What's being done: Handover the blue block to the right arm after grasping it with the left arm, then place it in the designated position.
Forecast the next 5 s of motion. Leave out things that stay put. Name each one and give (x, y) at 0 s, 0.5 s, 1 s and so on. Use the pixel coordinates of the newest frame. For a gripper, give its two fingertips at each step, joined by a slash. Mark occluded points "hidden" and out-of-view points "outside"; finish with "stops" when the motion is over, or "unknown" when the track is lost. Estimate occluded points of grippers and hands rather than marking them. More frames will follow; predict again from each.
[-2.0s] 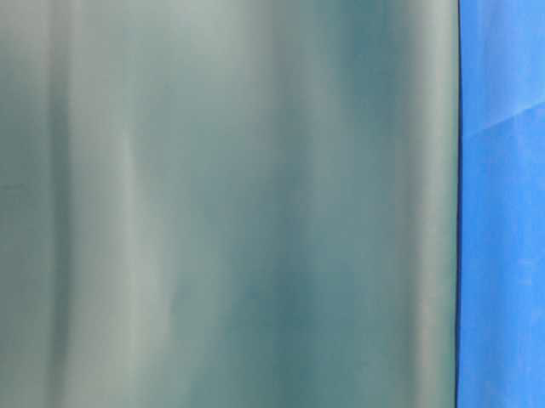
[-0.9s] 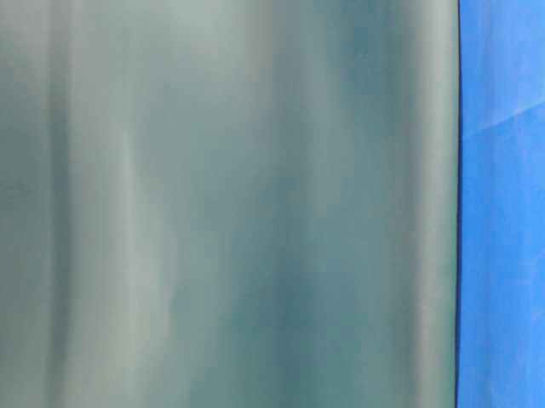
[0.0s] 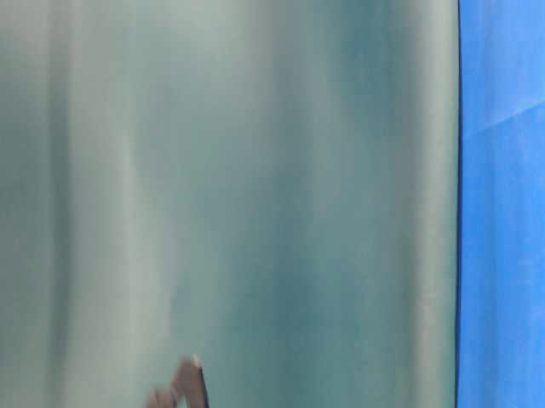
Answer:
robot's left gripper: (175, 374)/outside (163, 210)/(124, 217) (173, 149)/(136, 139) (268, 158)/(256, 146) (336, 194)/(348, 188) (329, 190)/(339, 182) (331, 190)/(341, 182) (330, 190)/(340, 182) (348, 184)/(363, 173) (460, 182)/(506, 167) outside

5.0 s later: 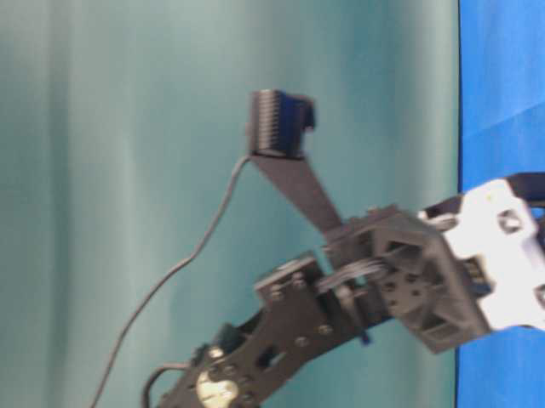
blue block: hidden hidden hidden hidden (429, 207) (264, 197) (267, 200) (267, 200) (262, 198) (211, 197) (159, 230)
robot's left gripper: outside outside outside outside (428, 192)/(447, 186) (280, 183)/(275, 177) (280, 185)/(275, 179) (281, 185)/(275, 179) (279, 184)/(273, 177) (226, 177)/(209, 173) (148, 222)/(121, 230)

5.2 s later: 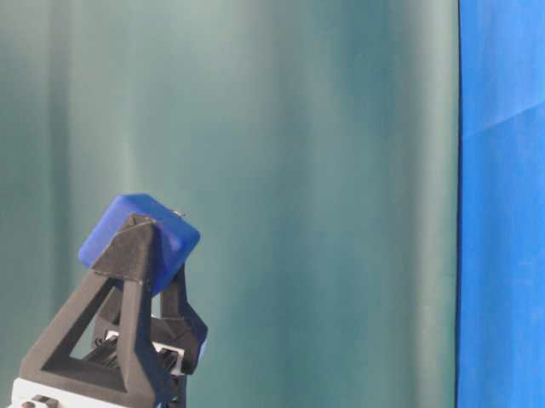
blue block: (139, 246) (140, 246) (139, 246) (138, 246) (138, 246) (138, 246) (139, 246) (139, 246) (137, 246) (132, 246) (128, 246)
robot's right gripper: outside outside outside outside outside outside outside (163, 4)/(26, 27) (157, 158)/(20, 176) (157, 222)/(18, 238) (124, 231)/(56, 240)

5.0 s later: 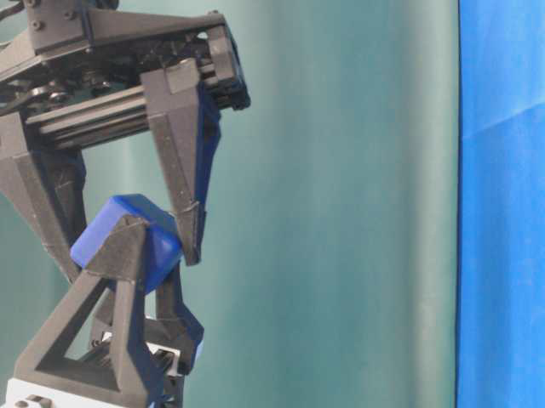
blue block: (128, 246) (128, 246) (127, 247) (117, 178) (106, 74) (106, 12) (107, 9) (101, 0) (107, 0) (120, 0) (122, 0)
robot's left gripper: (141, 224)/(113, 233) (140, 224)/(112, 233) (144, 221)/(91, 237) (143, 221)/(87, 238) (140, 232)/(83, 253) stops
robot's right gripper: (125, 231)/(56, 240) (127, 231)/(58, 241) (125, 232)/(58, 241) (126, 201)/(58, 212) (110, 32)/(45, 48) outside/(61, 1) outside/(63, 1) outside outside outside outside

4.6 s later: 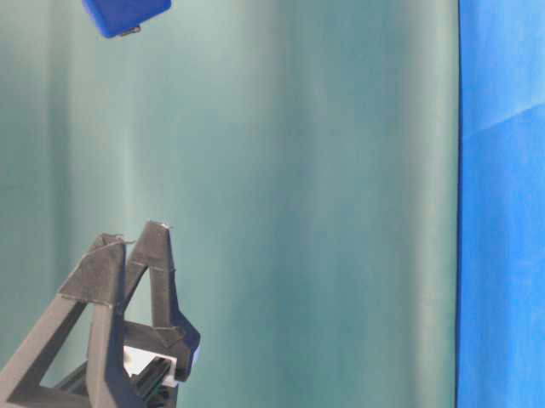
blue block: (122, 0) (122, 0) (124, 0) (173, 0) (217, 0) (237, 0) (274, 6) (387, 63) (493, 154) hidden hidden
robot's right gripper: outside outside outside outside outside outside outside/(257, 9) (359, 79)/(360, 99) (490, 205)/(474, 207) outside outside

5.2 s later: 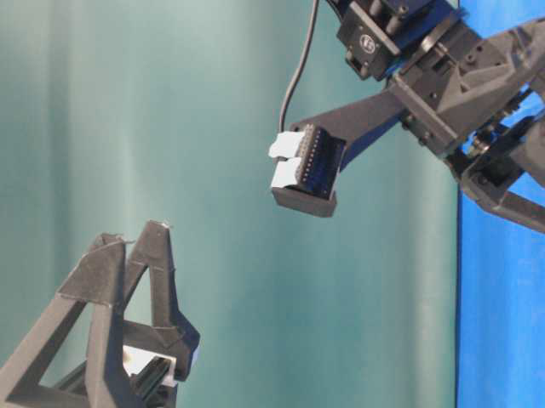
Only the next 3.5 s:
robot's right gripper: outside outside outside (471, 229)/(457, 219) (191, 76)/(236, 98) (133, 4)/(188, 39) (130, 5)/(184, 41) outside/(163, 32)

